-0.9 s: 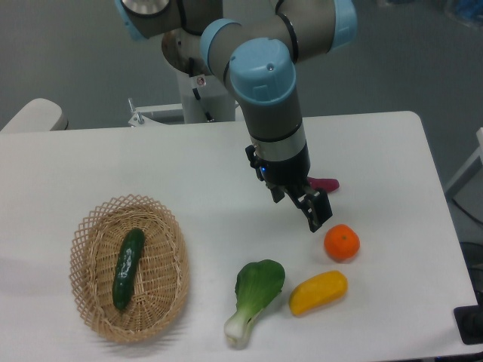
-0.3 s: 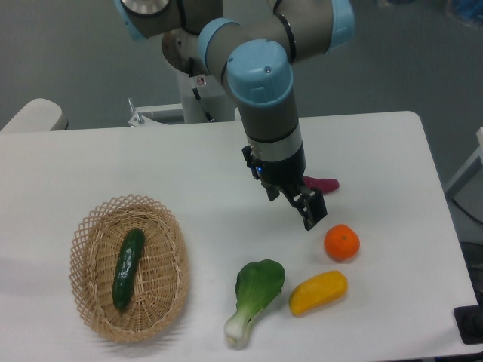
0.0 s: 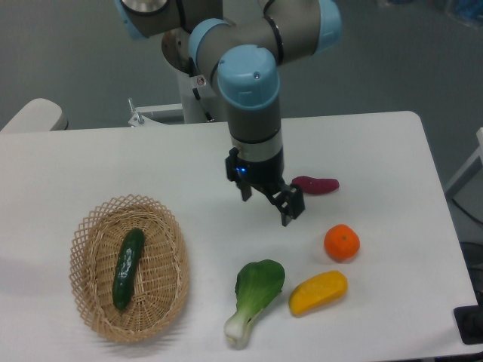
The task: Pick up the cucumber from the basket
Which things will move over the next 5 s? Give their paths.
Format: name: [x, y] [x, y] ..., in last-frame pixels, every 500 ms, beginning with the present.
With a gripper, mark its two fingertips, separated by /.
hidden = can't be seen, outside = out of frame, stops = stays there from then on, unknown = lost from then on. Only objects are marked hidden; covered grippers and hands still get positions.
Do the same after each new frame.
dark green cucumber: [128, 268] [128, 268] [128, 268] [128, 268] [128, 268] [128, 268] [126, 270] [123, 273] [121, 275] [188, 262] [254, 235]
gripper: [287, 224]/[251, 200] [251, 216]/[208, 205] [199, 238]/[154, 230] [163, 254]/[120, 248] [147, 256]/[107, 248] [139, 261]/[100, 252] [137, 262]/[108, 255] [125, 262]/[117, 260] [128, 265]/[119, 263] [195, 250]/[186, 247] [265, 225]/[257, 221]

